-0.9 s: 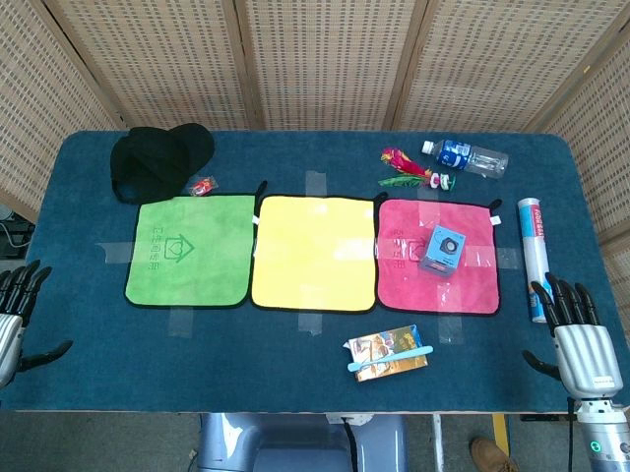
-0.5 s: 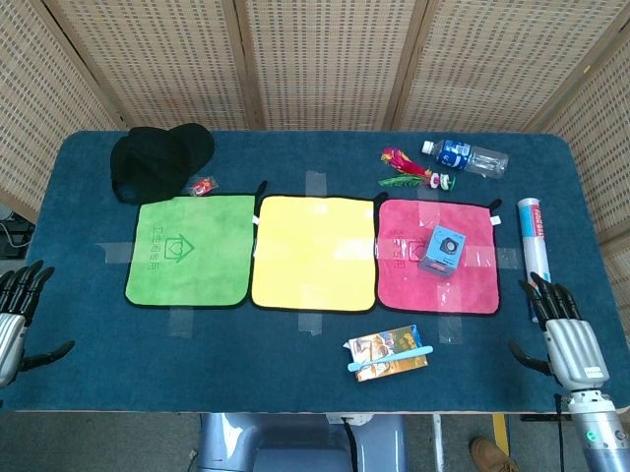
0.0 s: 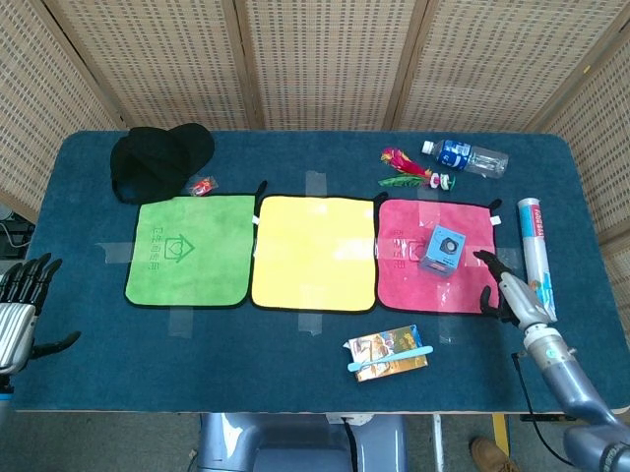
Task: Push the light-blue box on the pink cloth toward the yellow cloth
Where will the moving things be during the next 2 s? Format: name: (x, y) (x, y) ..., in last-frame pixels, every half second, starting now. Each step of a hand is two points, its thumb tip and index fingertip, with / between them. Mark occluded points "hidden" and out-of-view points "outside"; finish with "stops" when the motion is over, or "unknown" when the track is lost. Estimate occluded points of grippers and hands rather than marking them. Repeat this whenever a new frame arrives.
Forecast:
light-blue box: (442, 251) (440, 251) (403, 253) (355, 263) (319, 269)
left robot hand: (80, 332)/(61, 260) (80, 331)/(62, 258) (78, 328)/(58, 255) (75, 326)/(52, 252) (72, 325)/(49, 251)
right robot hand: (487, 286)/(474, 253) (471, 264)/(457, 237) (429, 261)/(417, 234) (377, 265)/(365, 238) (339, 270)/(328, 242)

